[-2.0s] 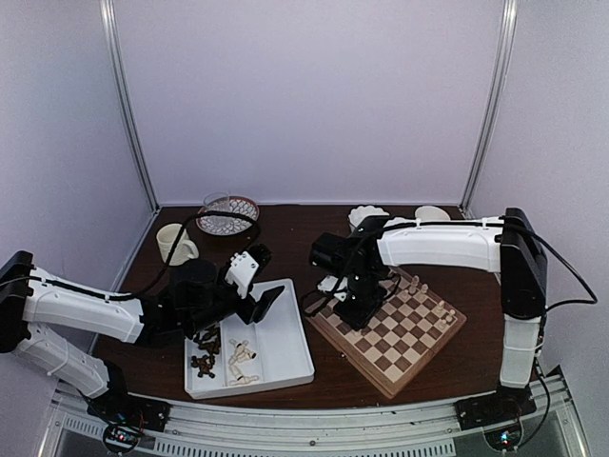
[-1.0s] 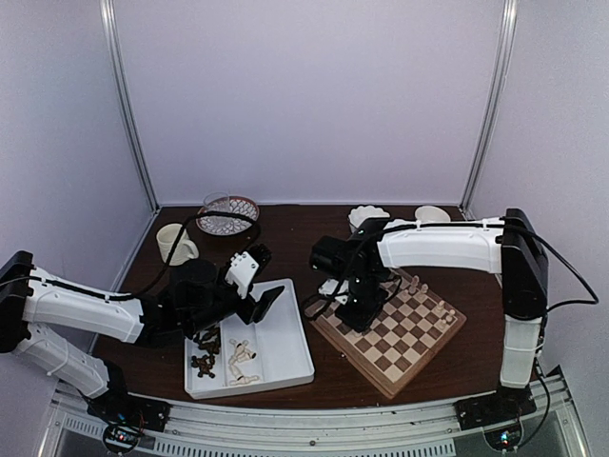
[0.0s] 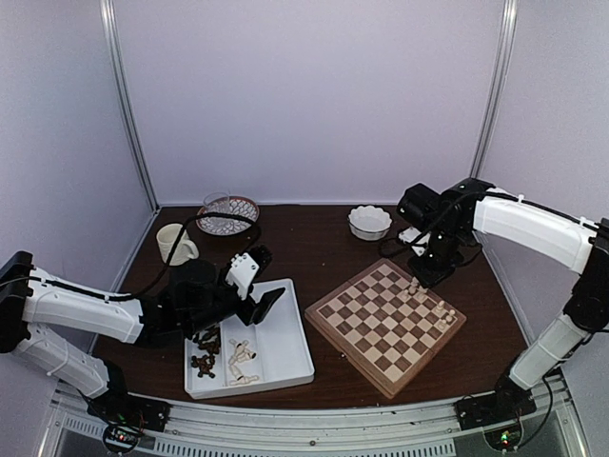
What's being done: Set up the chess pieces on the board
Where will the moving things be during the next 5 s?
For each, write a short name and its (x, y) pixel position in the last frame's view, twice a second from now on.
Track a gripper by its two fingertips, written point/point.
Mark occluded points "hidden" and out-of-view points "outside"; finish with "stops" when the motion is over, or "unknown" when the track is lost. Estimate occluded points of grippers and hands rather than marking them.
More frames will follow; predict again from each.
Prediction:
robot's right gripper: (425, 285)/(428, 282) (432, 286)/(435, 284) (433, 291)/(436, 289) (433, 294)/(436, 292) (432, 297)/(435, 295) (431, 298)/(435, 295) (429, 298)/(436, 294) (429, 297)/(437, 293) (431, 297)/(436, 294) (431, 298)/(438, 294) (430, 283)/(444, 276)

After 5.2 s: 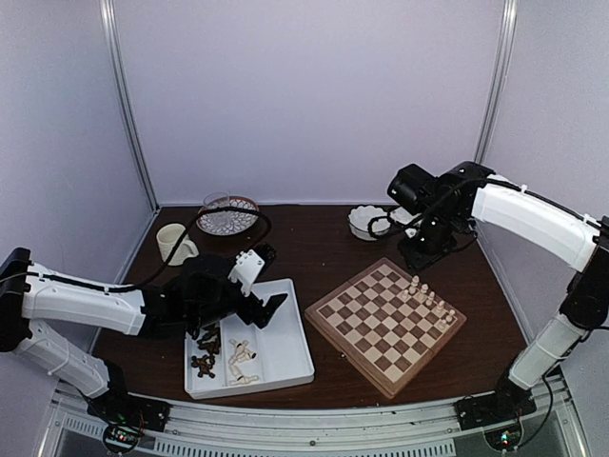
robot's left gripper: (255, 267)/(285, 296) (229, 275)/(250, 286) (228, 291)/(240, 296) (226, 290)/(239, 294) (220, 294)/(230, 297) (221, 295)/(230, 297) (229, 291)/(238, 295) (226, 297)/(236, 300) (229, 300)/(240, 303) (244, 301)/(251, 304) (232, 294)/(233, 294)
robot's right gripper: (409, 269)/(423, 260) (354, 269)/(370, 256) (359, 256)/(376, 246) (361, 252)/(378, 242) stops

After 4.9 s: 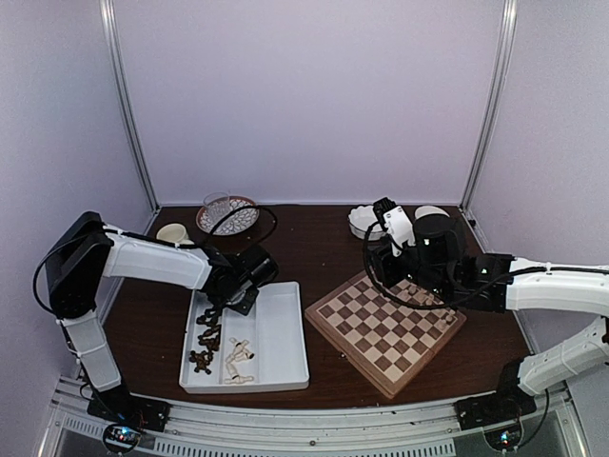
robot's left gripper: (234, 295)/(234, 295) (231, 295)/(231, 295) (237, 301)/(237, 301) (241, 294)/(250, 301) (235, 301)/(249, 311) (233, 298)/(247, 305) (234, 298)/(246, 303) (238, 299)/(248, 305) (237, 299)/(251, 307) (243, 298)/(255, 304) (249, 301)/(255, 304)

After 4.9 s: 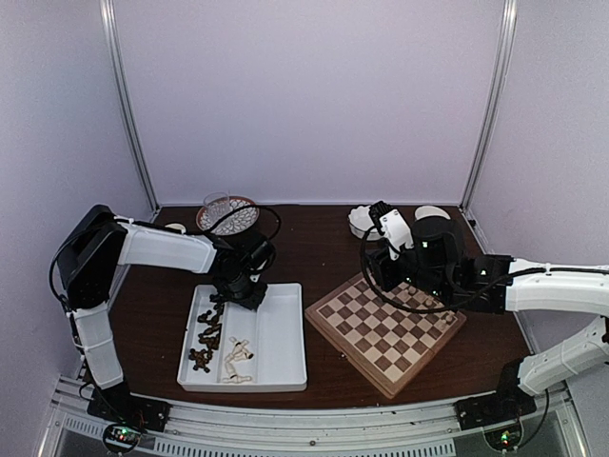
robot's left gripper: (248, 301)/(255, 304) (243, 306)/(247, 308) (243, 297)/(248, 299) (240, 294)/(252, 298) (233, 302)/(248, 309) (237, 303)/(245, 307) (238, 304)/(243, 306) (257, 290)/(261, 290) (293, 285)/(296, 283) (303, 288)/(307, 286) (305, 286)/(308, 284)
robot's right gripper: (360, 255)/(377, 244) (357, 257)/(374, 247) (335, 278)/(350, 263) (317, 298)/(330, 277) (317, 297)/(331, 276) (317, 298)/(331, 277) (317, 297)/(331, 275) (326, 284)/(347, 263) (312, 300)/(332, 282) (304, 307)/(318, 294) (300, 305)/(313, 294)

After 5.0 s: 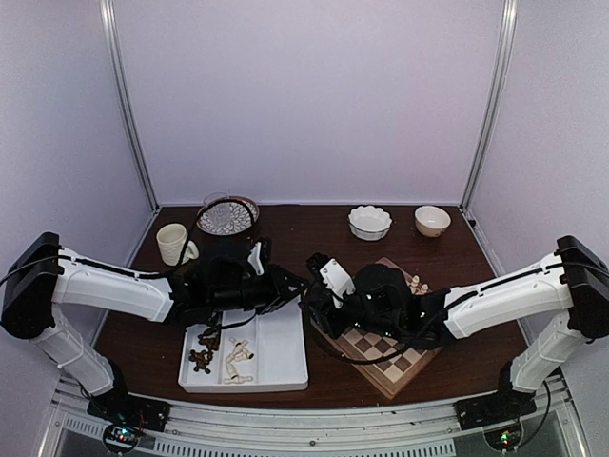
cream chess pawn: (304, 293) hidden hidden hidden (304, 296) (298, 315) (293, 331) (291, 333) (289, 333) (288, 328) (287, 319)
robot's left gripper: (305, 286)/(308, 284) (307, 290)/(310, 288) (309, 289)/(313, 286) (289, 288)/(308, 277) (272, 255)/(293, 285) (279, 301)/(283, 333) (286, 313)/(286, 341) (288, 320)/(287, 345) (289, 328)/(287, 342) (288, 330)/(287, 336) (286, 317)/(287, 323)
robot's right gripper: (300, 306)/(313, 294) (303, 301)/(314, 292) (308, 298)/(312, 295) (317, 289)/(321, 286) (308, 287)/(311, 284) (302, 325)/(304, 322) (297, 339)/(299, 337) (296, 342)/(297, 339) (294, 341)/(295, 339) (292, 337)/(295, 332) (298, 319)/(306, 308)

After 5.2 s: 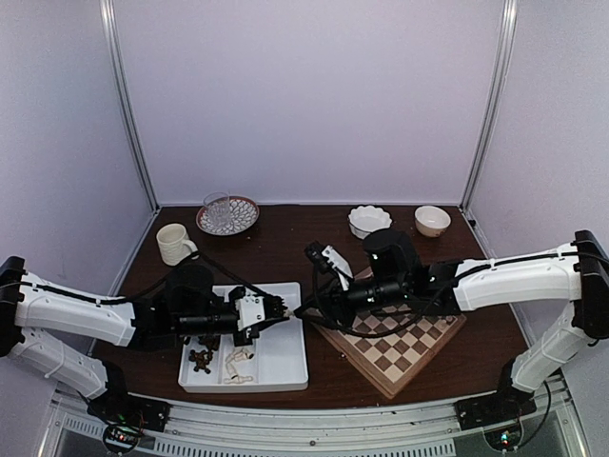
cream chess pawn: (287, 312) (287, 311) (292, 306) (299, 298) (304, 290) hidden hidden hidden (432, 321) stops
robot's left gripper: (286, 311)/(287, 317) (287, 310)/(288, 316) (287, 310)/(288, 316) (287, 311)/(289, 317) (281, 292)/(287, 316) (278, 288)/(284, 312) (280, 295)/(286, 319) stops
robot's right gripper: (296, 314)/(304, 303) (294, 316)/(299, 310) (292, 317)/(296, 312) (292, 314)/(293, 312) (316, 284)/(318, 281) (388, 292)/(391, 289) (418, 303)/(420, 301) (421, 311)/(424, 309) (427, 316)/(430, 315) (430, 315)/(433, 314) (431, 313)/(434, 313)

